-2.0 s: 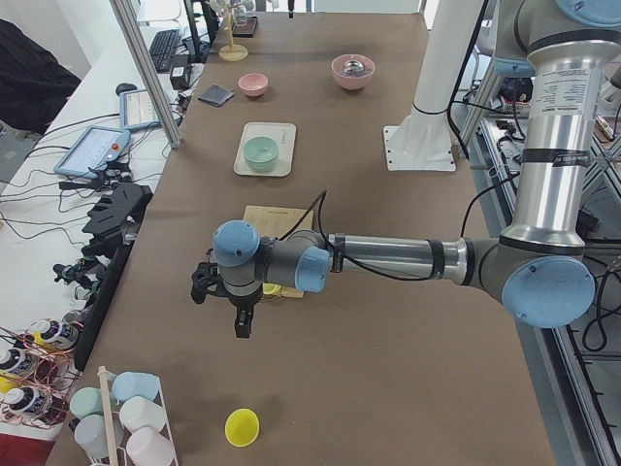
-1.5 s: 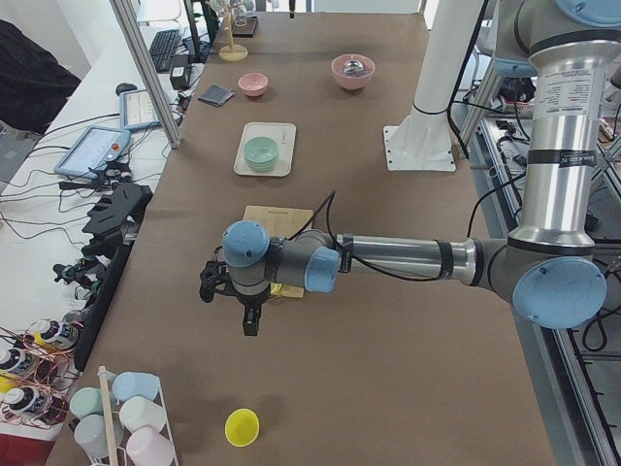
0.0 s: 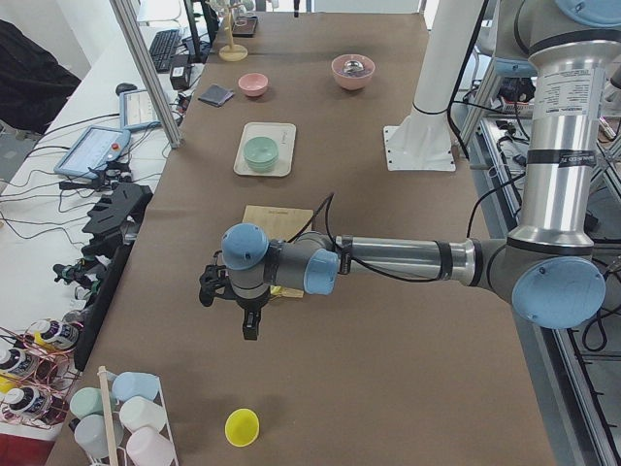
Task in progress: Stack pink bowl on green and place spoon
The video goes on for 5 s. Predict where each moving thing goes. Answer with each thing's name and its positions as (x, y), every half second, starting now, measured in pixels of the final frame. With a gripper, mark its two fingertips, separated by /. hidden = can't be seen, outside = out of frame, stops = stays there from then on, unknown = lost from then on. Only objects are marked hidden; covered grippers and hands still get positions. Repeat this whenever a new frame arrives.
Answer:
robot's left gripper: (253, 334)/(258, 300) (251, 333)/(257, 299) (250, 333)/(256, 299) (249, 331)/(255, 297) (251, 331)/(256, 297) (250, 332)/(256, 298) (250, 333)/(256, 299) (251, 334)/(256, 300) (248, 329)/(254, 295) (240, 301)/(251, 270) (229, 283)/(243, 255)
robot's right gripper: (295, 13)/(296, 7) (296, 14)/(296, 7) (298, 14)/(299, 7) (300, 14)/(300, 7) (299, 14)/(300, 6) (299, 14)/(300, 6) (299, 14)/(300, 6) (298, 13)/(299, 6) (297, 13)/(297, 6) (294, 13)/(294, 6) (284, 23)/(284, 16)

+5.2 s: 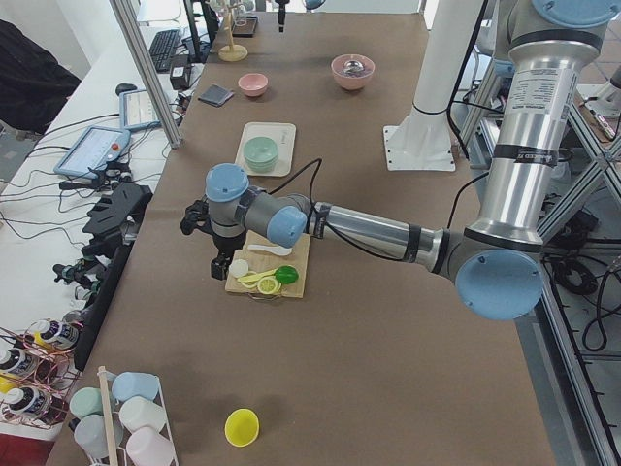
small pink bowl: (253, 84) (253, 84) (253, 84) (253, 84) (253, 84) (251, 80) (247, 74) (245, 73) (245, 76) stops
robot's left gripper: (224, 277)/(238, 250) (223, 270)/(238, 245) (221, 271)/(236, 245) (219, 272)/(235, 247) (218, 272)/(234, 246) (217, 271)/(233, 246) (220, 265)/(235, 240) (241, 248)/(252, 225) (254, 249)/(263, 228) (255, 253)/(264, 234) (256, 259)/(264, 241)
robot's right gripper: (280, 29)/(281, 22) (266, 48)/(267, 39) (254, 61)/(257, 53) (255, 72)/(259, 65) (258, 75)/(260, 71) (258, 72)/(258, 72) (251, 64)/(252, 64) (247, 64)/(248, 64) (248, 68)/(248, 68) stops

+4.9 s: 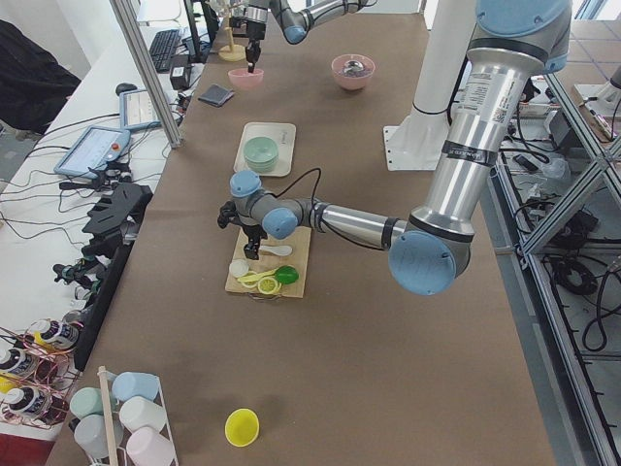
small pink bowl: (245, 79) (245, 79) (245, 79) (245, 77) (244, 78) (245, 89) (251, 110) (257, 131) (259, 139) stops
white spoon: (272, 249) (272, 249) (272, 249) (271, 245) (268, 231) (262, 213) (258, 209) (253, 204) stops
robot's left gripper: (256, 258)/(264, 240) (258, 256)/(263, 244) (261, 254)/(264, 247) (262, 252)/(264, 246) (259, 229)/(261, 225) (248, 213)/(250, 209) (242, 206)/(243, 202) stops
robot's right gripper: (249, 70)/(249, 70) (248, 70)/(249, 70) (249, 70)/(249, 70) (249, 70)/(249, 70) (248, 67)/(248, 67) (248, 83)/(248, 82) (258, 118)/(258, 117) (263, 128)/(263, 128) stops

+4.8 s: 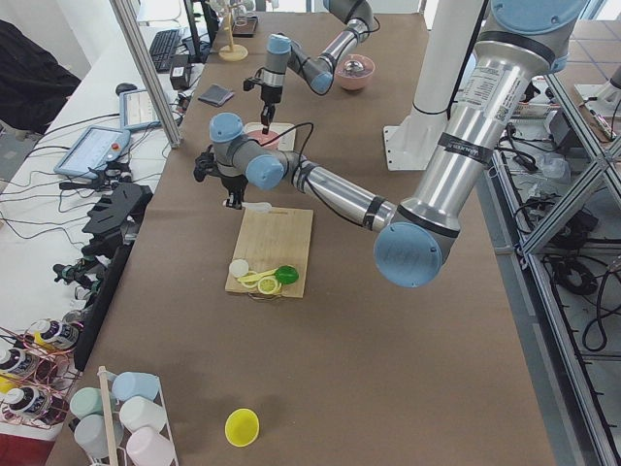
white spoon: (250, 206) (250, 207) (250, 208) (246, 182) (242, 153) (242, 135) (244, 129) (249, 142) hidden hidden hidden
robot's left gripper: (239, 208)/(240, 204) (239, 209)/(240, 205) (239, 210)/(240, 206) (236, 202)/(237, 197) (235, 153)/(237, 148) (230, 136)/(231, 132) (239, 134)/(240, 131) (241, 138)/(243, 134) (240, 144)/(246, 124) (216, 166)/(224, 142) (206, 224)/(216, 199)
robot's right gripper: (263, 132)/(264, 131) (263, 132)/(263, 132) (260, 132)/(262, 129) (259, 130)/(263, 124) (256, 118)/(261, 112) (259, 105)/(263, 100) (258, 98)/(262, 93) (257, 97)/(261, 92) (256, 93)/(260, 88) (258, 61)/(260, 54) (283, 30)/(282, 22)

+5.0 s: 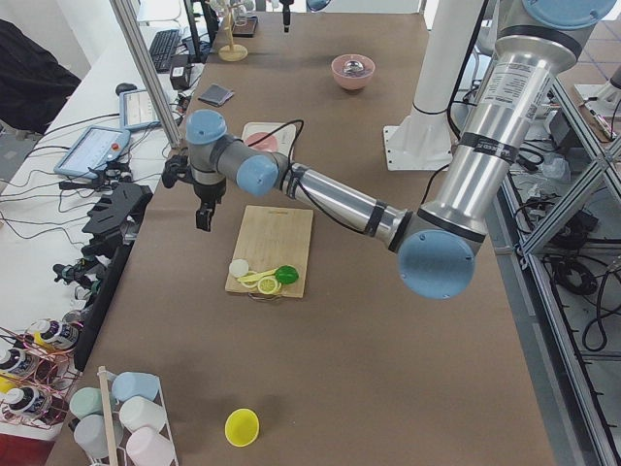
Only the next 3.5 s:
robot's left gripper: (207, 229)/(217, 203) (224, 295)/(235, 267) (236, 319)/(244, 289) (247, 332)/(254, 302) (249, 329)/(256, 297) (252, 315)/(259, 283) (251, 324)/(259, 292) (256, 331)/(263, 298)
robot's right gripper: (284, 29)/(283, 21) (295, 24)/(295, 15) (296, 19)/(297, 8) (304, 9)/outside (303, 10)/(304, 1) stops

